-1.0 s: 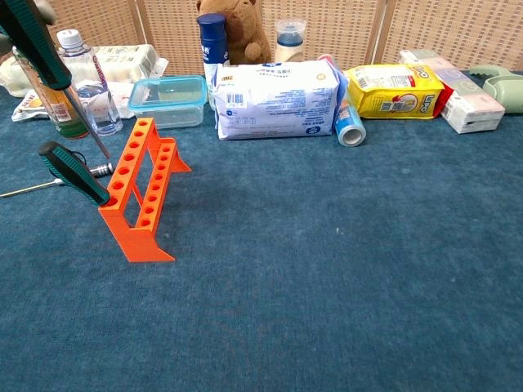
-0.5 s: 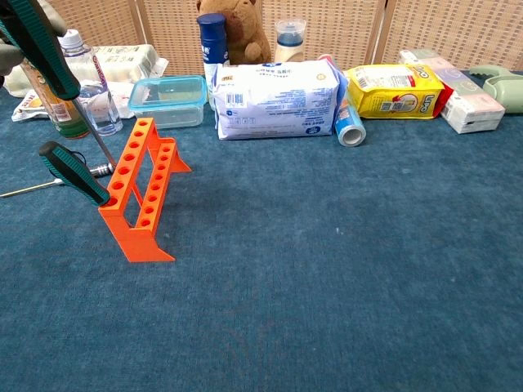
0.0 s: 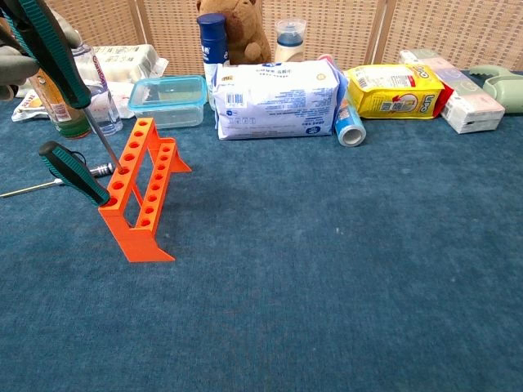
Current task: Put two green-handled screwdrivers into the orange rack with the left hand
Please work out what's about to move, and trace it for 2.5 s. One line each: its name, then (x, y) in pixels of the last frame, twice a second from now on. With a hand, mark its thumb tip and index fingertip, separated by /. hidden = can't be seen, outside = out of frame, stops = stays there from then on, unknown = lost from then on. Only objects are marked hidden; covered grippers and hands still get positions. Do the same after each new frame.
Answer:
green-handled screwdriver: (64, 73) (80, 91) (94, 119) (97, 127) (103, 132) (114, 143)
left five-fingered robot hand: (78, 42)/(38, 66) (91, 67)/(57, 89) (107, 97)/(78, 118) (110, 106)/(83, 127) (116, 101)/(83, 124) (125, 95)/(86, 122)

